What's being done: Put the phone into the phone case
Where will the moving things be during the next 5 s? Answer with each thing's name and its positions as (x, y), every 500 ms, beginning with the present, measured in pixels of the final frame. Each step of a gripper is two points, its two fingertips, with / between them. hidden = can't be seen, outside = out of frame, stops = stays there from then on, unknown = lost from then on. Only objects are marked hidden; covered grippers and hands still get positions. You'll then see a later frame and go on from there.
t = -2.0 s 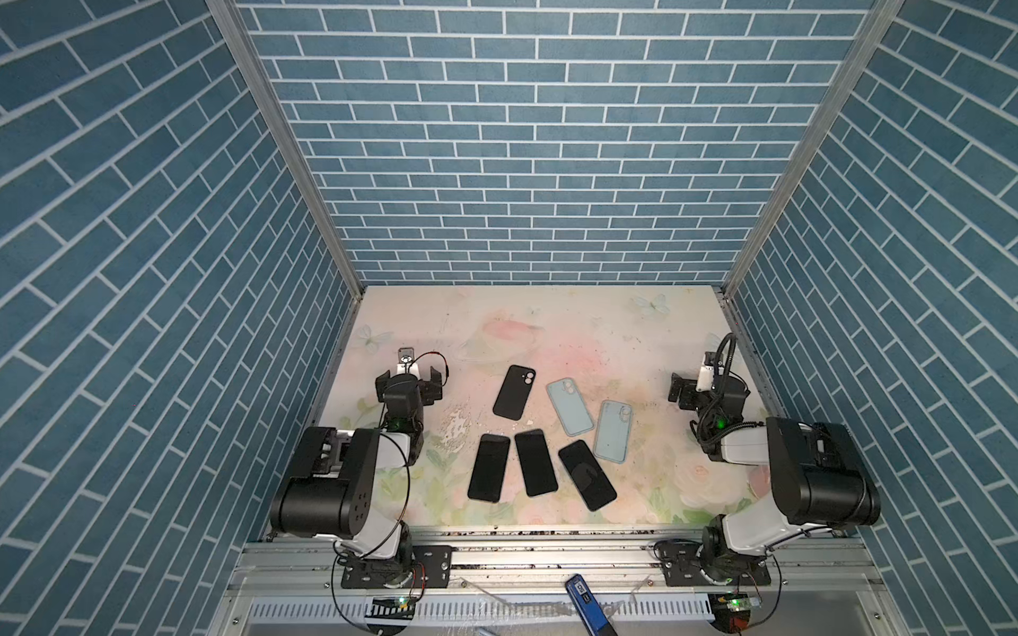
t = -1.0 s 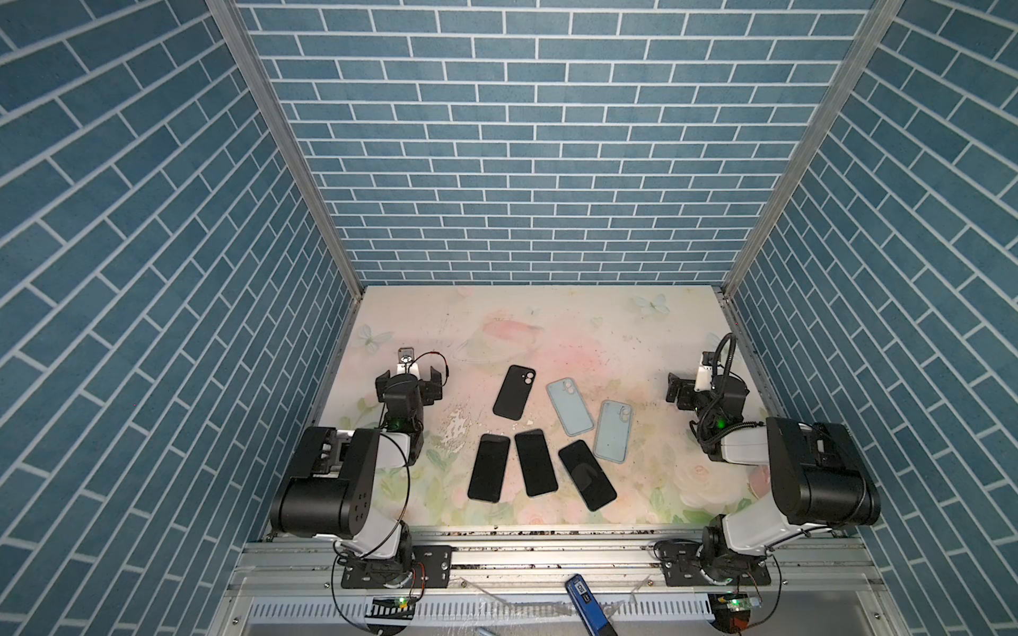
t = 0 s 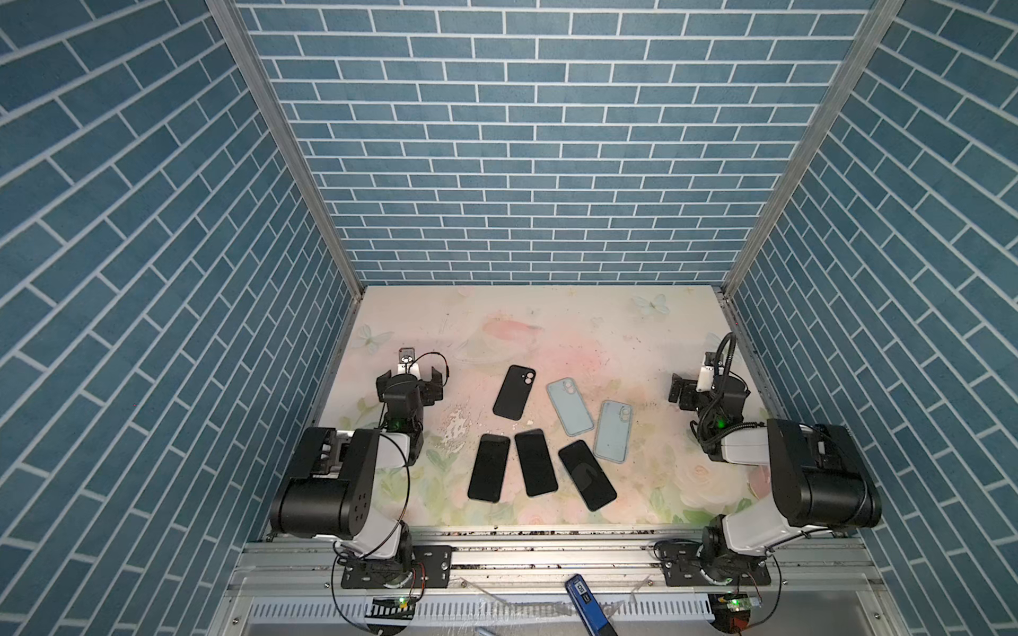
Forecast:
black phone: (587, 475) (587, 475) (587, 475) (587, 475) (586, 475) (585, 475) (586, 474) (588, 469) (590, 465) (590, 460) (578, 439)
robot's left gripper: (392, 371)/(432, 369) (440, 356)/(484, 354) (461, 442)/(499, 439) (459, 446)/(497, 440) (459, 449)/(496, 442) (454, 436)/(489, 425) (460, 438)/(494, 427) (517, 442)/(547, 432) (566, 444)/(582, 437) (583, 440)/(585, 439) (556, 419)/(557, 417)
robot's right gripper: (675, 376)/(713, 379) (669, 332)/(707, 341) (621, 448)/(646, 451) (585, 483)/(620, 473) (581, 488)/(606, 475) (585, 502)/(618, 480) (588, 498)/(612, 483) (590, 494)/(614, 479) (591, 492)/(615, 477) (586, 486)/(610, 472) (595, 454)/(623, 445)

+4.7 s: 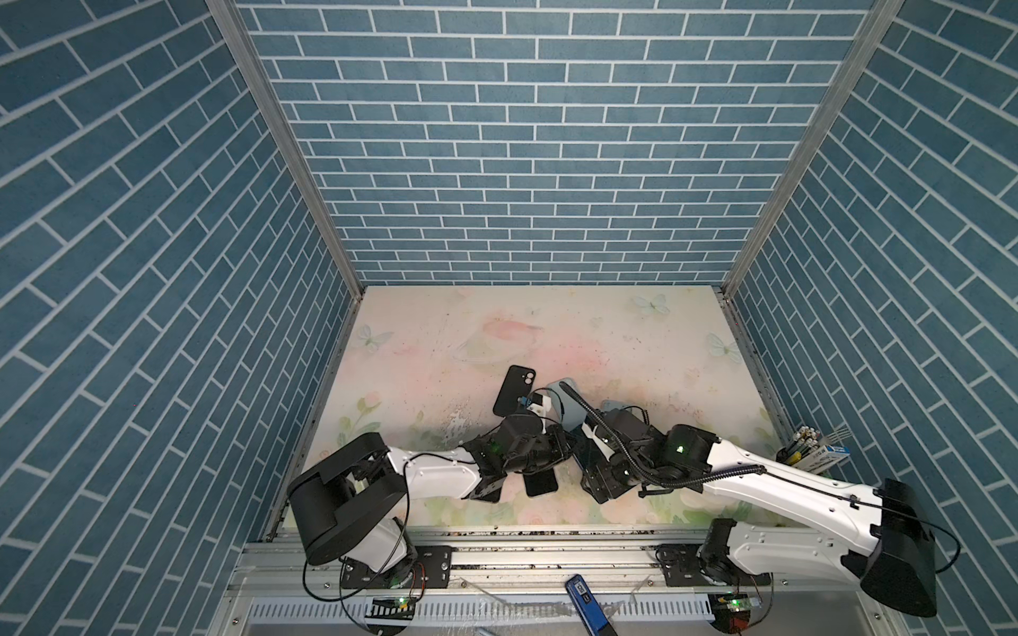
black phone: (590, 458) (572, 430) (557, 406) (558, 404) (573, 401) (643, 394) hidden hidden hidden (589, 409) (593, 417)
light blue phone case: (612, 431) (612, 431) (612, 431) (612, 431) (612, 431) (615, 431) (628, 431) (638, 431) stops
robot's left gripper: (580, 441)/(582, 440) (546, 404)/(548, 402) (536, 391)/(538, 389) (536, 387)/(537, 385) (529, 403)/(539, 392) (514, 448)/(540, 445) stops
robot's right gripper: (583, 485)/(612, 468) (602, 440)/(624, 438) (579, 420)/(585, 426) (578, 410)/(579, 414) (588, 410)/(588, 411) (656, 415)/(658, 416) (650, 449)/(653, 449) (678, 431)/(681, 431) (608, 425)/(610, 425) (590, 406)/(592, 406) (585, 407)/(588, 407)

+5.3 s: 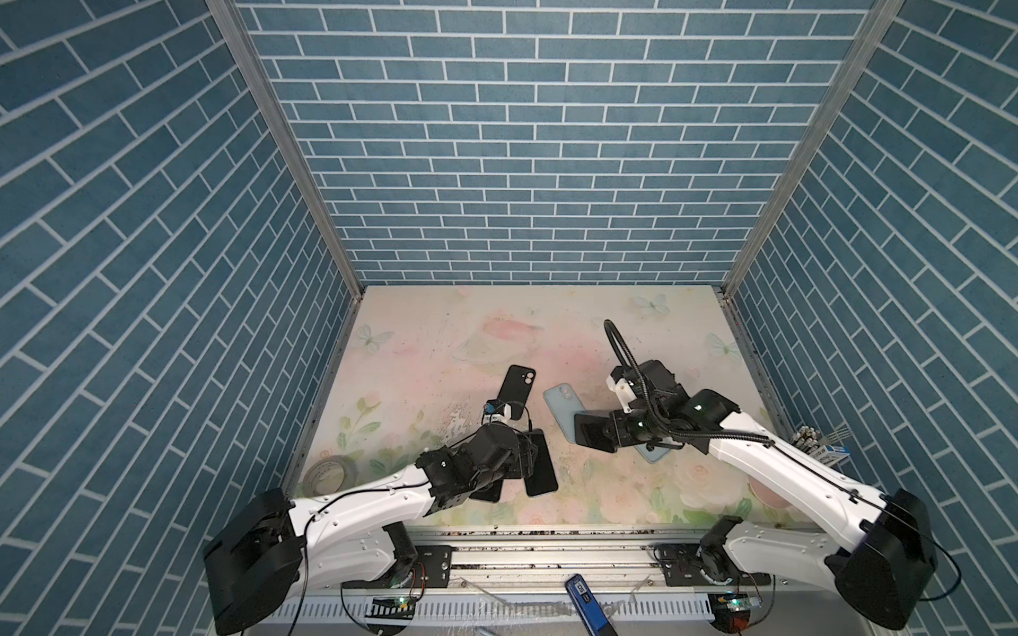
black phone: (603, 432) (623, 446) (632, 459) (632, 460) (621, 449) (608, 445) (597, 446) (590, 440) (588, 442) stops
light blue phone case: (568, 412) (569, 413) (569, 413) (572, 412) (578, 434) (583, 446) stops
robot's left gripper: (510, 451)/(536, 450) (557, 392)/(579, 399) (539, 388)/(554, 395) (549, 390)/(555, 394) (542, 431)/(543, 431) (552, 440)/(566, 442) (538, 435)/(555, 434) (548, 429)/(563, 427) stops
robot's right gripper: (606, 431)/(608, 431) (630, 447)/(632, 447) (640, 458)/(642, 458) (639, 460)/(641, 460) (634, 455)/(636, 455) (614, 435)/(616, 435) (608, 446)/(610, 447) (604, 439)/(606, 440) stops

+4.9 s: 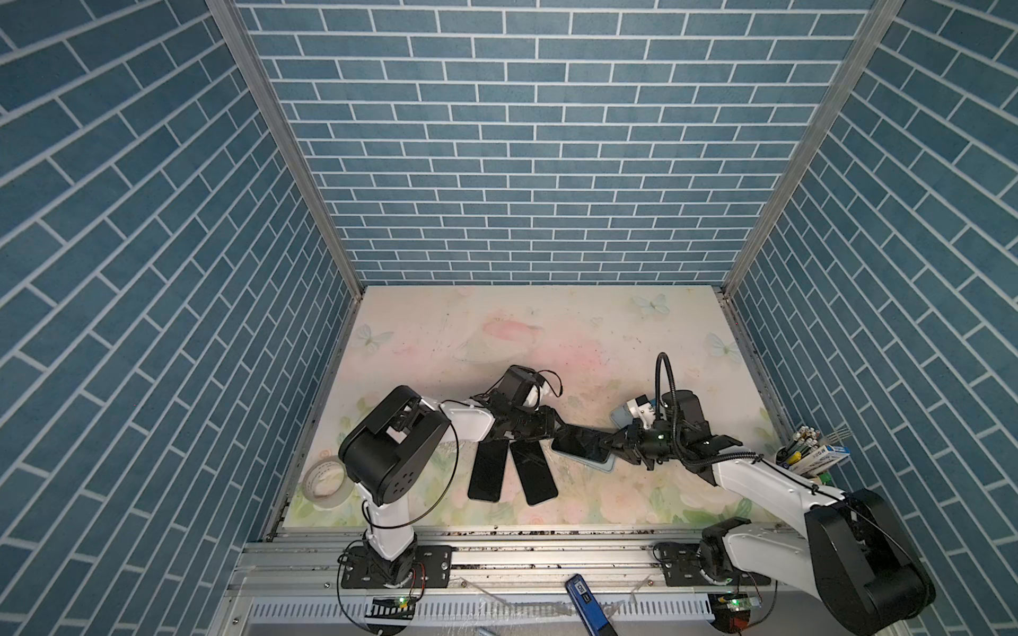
robot's right gripper: (600, 444)/(601, 446) (597, 444)/(599, 446) (602, 445)/(605, 450) (606, 447)/(618, 458) (616, 455)/(623, 461) (617, 460)/(625, 466) (618, 469)/(625, 474) (613, 470)/(618, 474) (612, 471)/(615, 473) stops

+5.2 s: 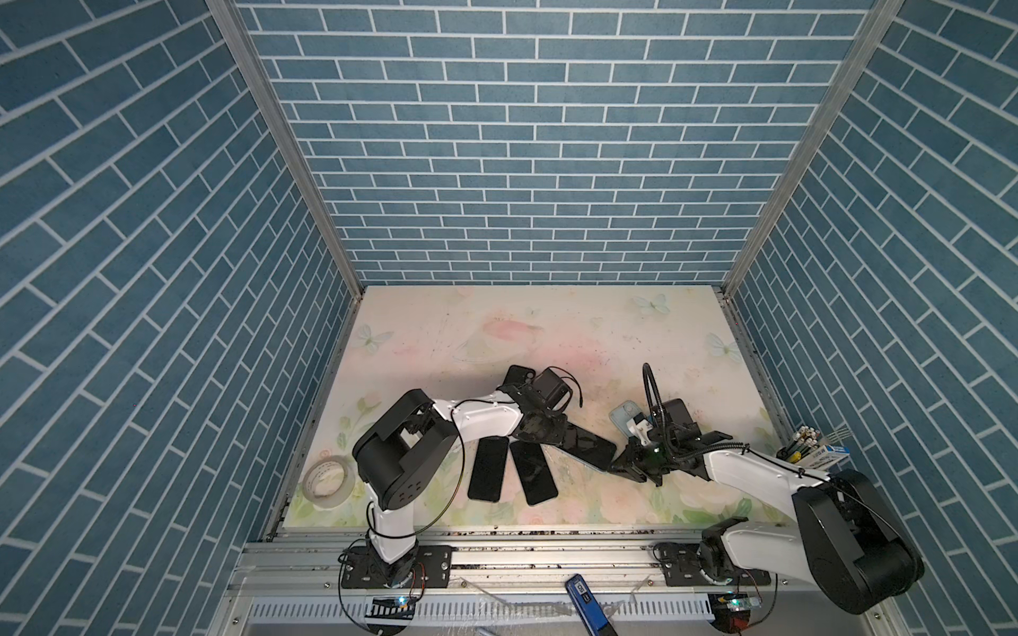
robot's left gripper: (553, 436)/(564, 437) (552, 435)/(563, 437) (552, 439)/(563, 441) (559, 450)/(571, 453) (566, 457)/(578, 461) (566, 444)/(578, 446) (564, 452)/(576, 455) (566, 470)/(579, 473) (569, 468)/(582, 471) (577, 472)/(588, 473) (577, 471)/(586, 471)
robot's right gripper: (608, 472)/(609, 472) (608, 472)/(608, 472) (614, 466)/(617, 467) (612, 429)/(616, 430) (603, 431)/(607, 432) (603, 448)/(606, 449) (610, 455)/(613, 456) (625, 460)/(629, 461) (620, 462)/(622, 462) (604, 465)/(609, 466) (607, 466)/(610, 467)

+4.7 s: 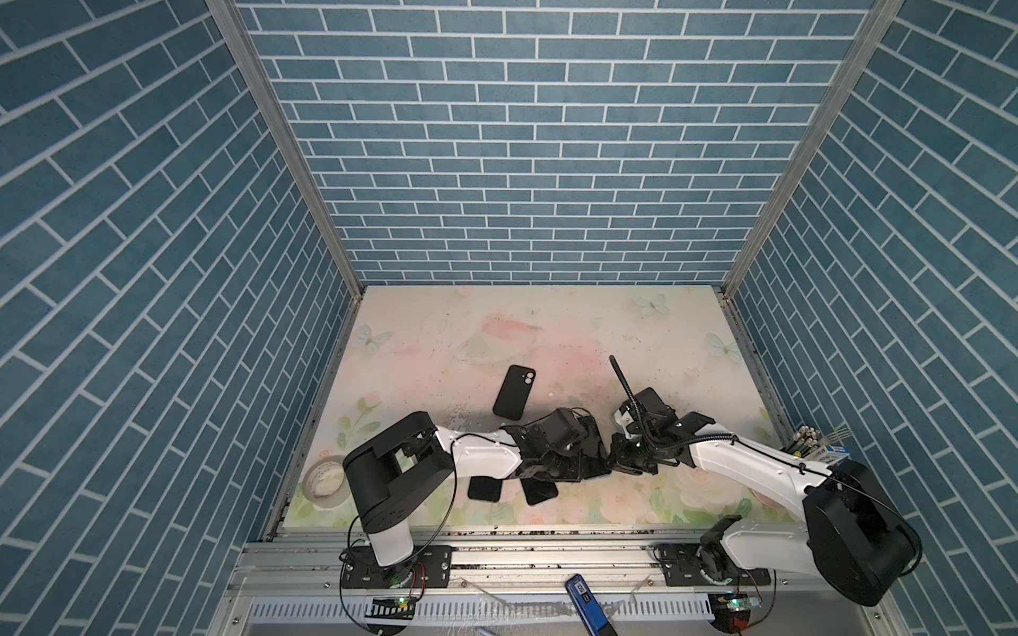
robot's left gripper: (577, 472)/(587, 472) (577, 471)/(585, 471) (578, 470)/(581, 469) (577, 469)/(583, 469) (577, 469)/(583, 468) (577, 469)/(584, 469) (577, 469)/(583, 469) (578, 469)/(583, 469) (578, 469)/(583, 469) (579, 469)/(584, 469) (554, 463)/(576, 464)
robot's right gripper: (605, 466)/(608, 466) (612, 466)/(615, 467) (618, 472)/(621, 472) (614, 470)/(617, 471) (613, 470)/(617, 471) (609, 469)/(613, 470) (608, 470)/(611, 470) (610, 469)/(612, 469) (612, 468)/(615, 468) (610, 466)/(619, 464) (594, 443)/(625, 436)

